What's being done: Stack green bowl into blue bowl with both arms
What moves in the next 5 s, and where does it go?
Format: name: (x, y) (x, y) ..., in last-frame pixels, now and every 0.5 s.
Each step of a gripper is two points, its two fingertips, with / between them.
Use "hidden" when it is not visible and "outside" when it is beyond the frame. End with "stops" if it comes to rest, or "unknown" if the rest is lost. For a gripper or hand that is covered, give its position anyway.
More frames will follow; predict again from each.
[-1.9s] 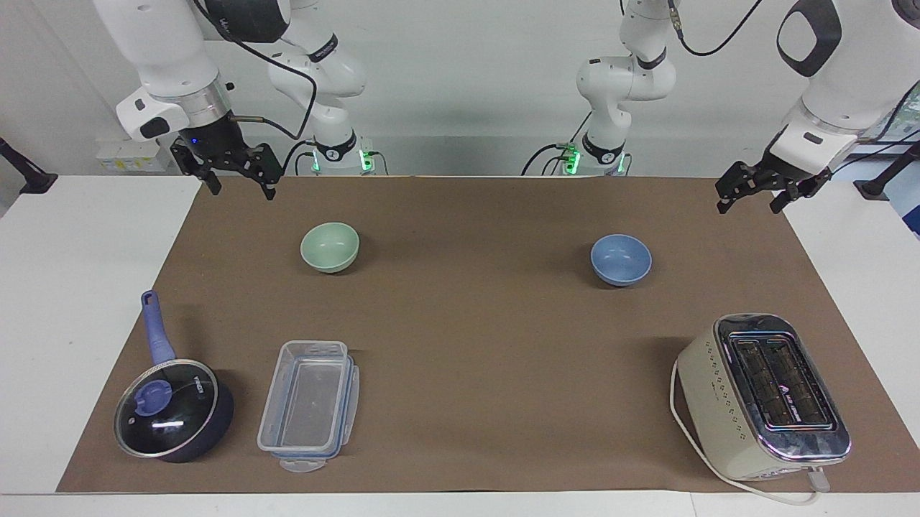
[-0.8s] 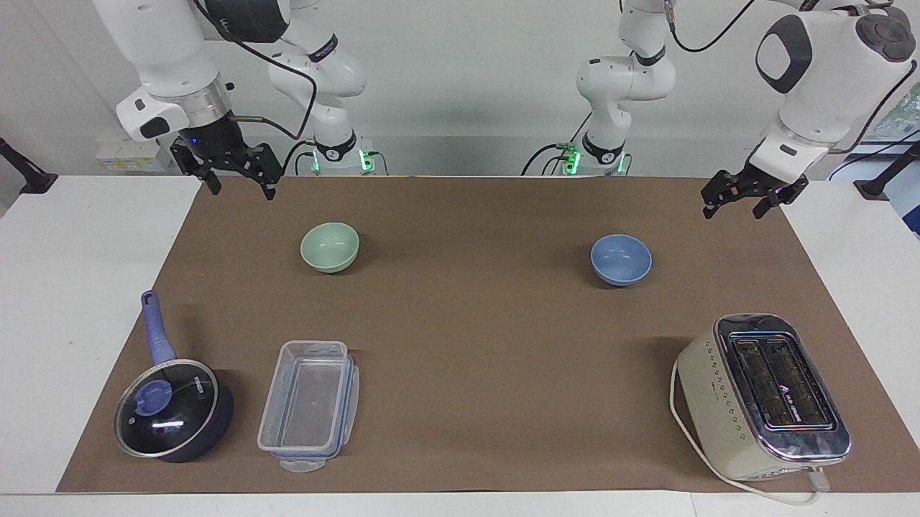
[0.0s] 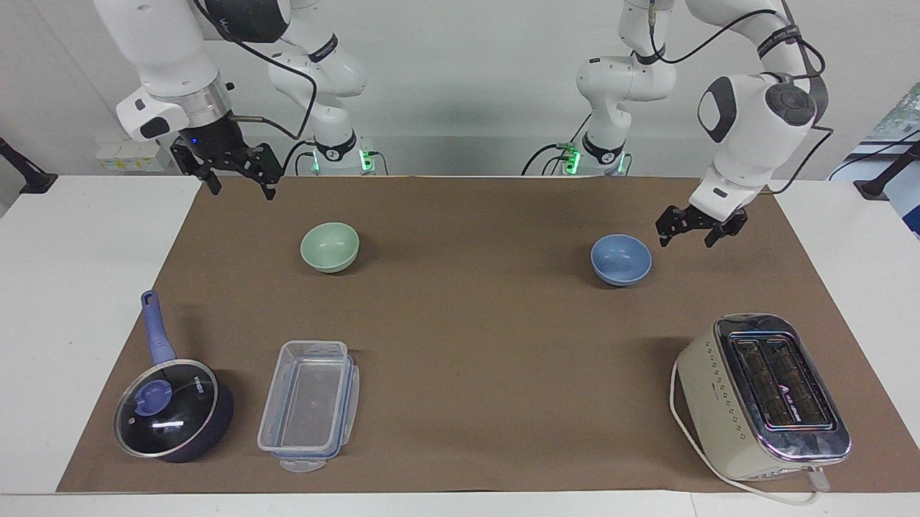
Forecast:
blue bowl: (621, 260) (621, 260) (621, 260) (610, 260) (609, 260) (624, 254) (626, 245) (608, 237) (562, 235) (513, 243) (502, 249)
robot's left gripper: (666, 244)/(708, 244) (632, 254)/(671, 255) (614, 256)/(650, 258) (624, 262)/(637, 261) (633, 263)/(635, 262) (650, 256)/(652, 255) (660, 244)/(662, 244) (635, 242)/(638, 242) (587, 237)/(589, 237) (538, 250)/(540, 250) (526, 254)/(528, 254)

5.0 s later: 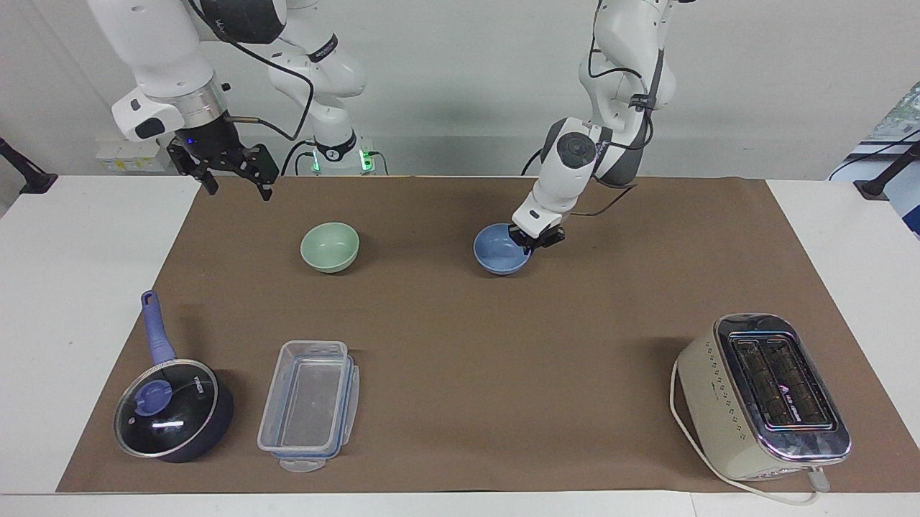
green bowl: (329, 247) (329, 247) (329, 247) (329, 247) (329, 247) (329, 247) (329, 247) (329, 247) (330, 247) (346, 245) (387, 233)
robot's left gripper: (525, 254)/(528, 254) (520, 257)/(553, 258) (575, 258)/(614, 258) (662, 252)/(704, 255) (708, 228)/(754, 230) (728, 214)/(778, 214) stops
robot's right gripper: (216, 191)/(266, 196) (216, 191)/(266, 196) (216, 191)/(266, 196) (219, 192)/(269, 198) (246, 212)/(291, 217) (272, 235)/(312, 239) (285, 243)/(322, 246) (291, 246)/(325, 248) (300, 249)/(318, 249) (311, 248)/(312, 248) (358, 232)/(360, 232)

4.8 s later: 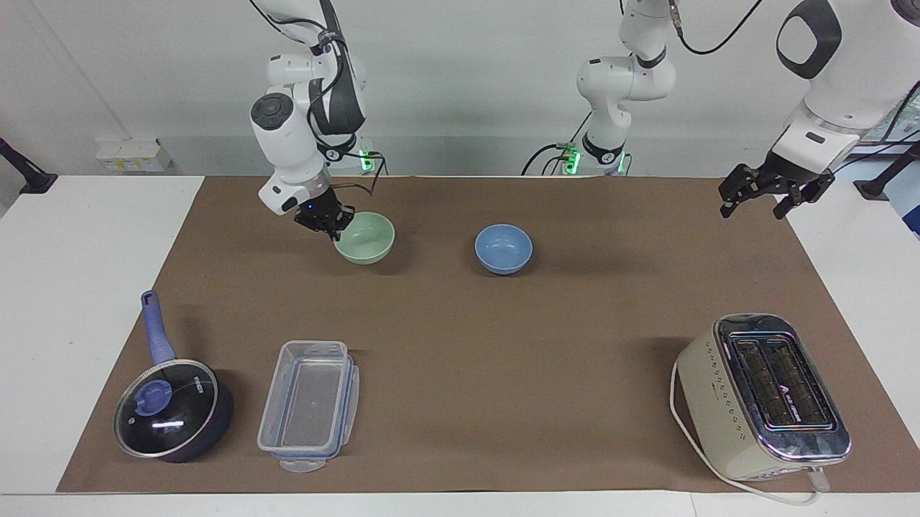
green bowl: (364, 237) (430, 225) (483, 217) (495, 223) (503, 233) (506, 241) stops
robot's right gripper: (336, 238)/(338, 238) (407, 219)/(408, 219) (456, 216)/(458, 216) (465, 223)/(466, 223) (475, 233)/(477, 233) (478, 240)/(480, 240) (476, 244)/(478, 244) (474, 242)/(475, 242) (475, 241)/(477, 241) (473, 240)/(483, 240) (448, 237)/(480, 239)

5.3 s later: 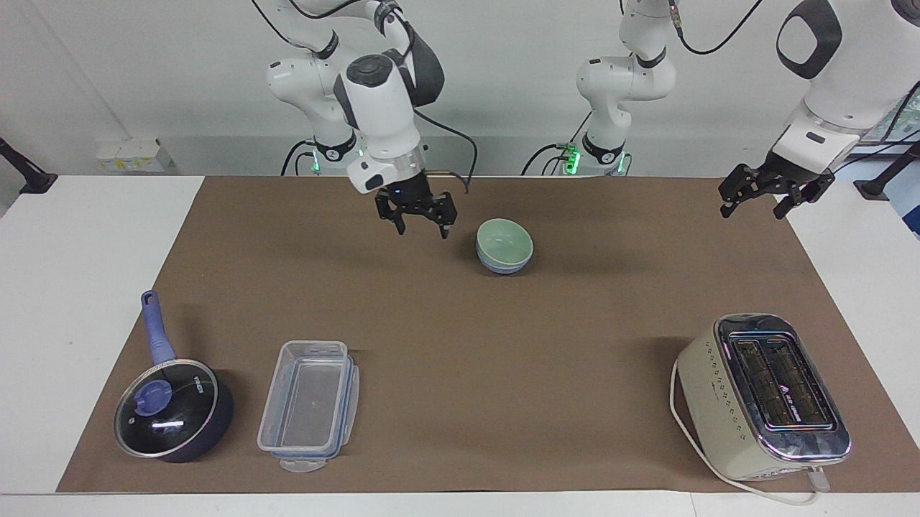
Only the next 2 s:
robot's right gripper: (405, 233)/(444, 236) (286, 216)/(330, 223) (227, 172)/(277, 182) (222, 181)/(273, 191) (228, 176)/(277, 185)

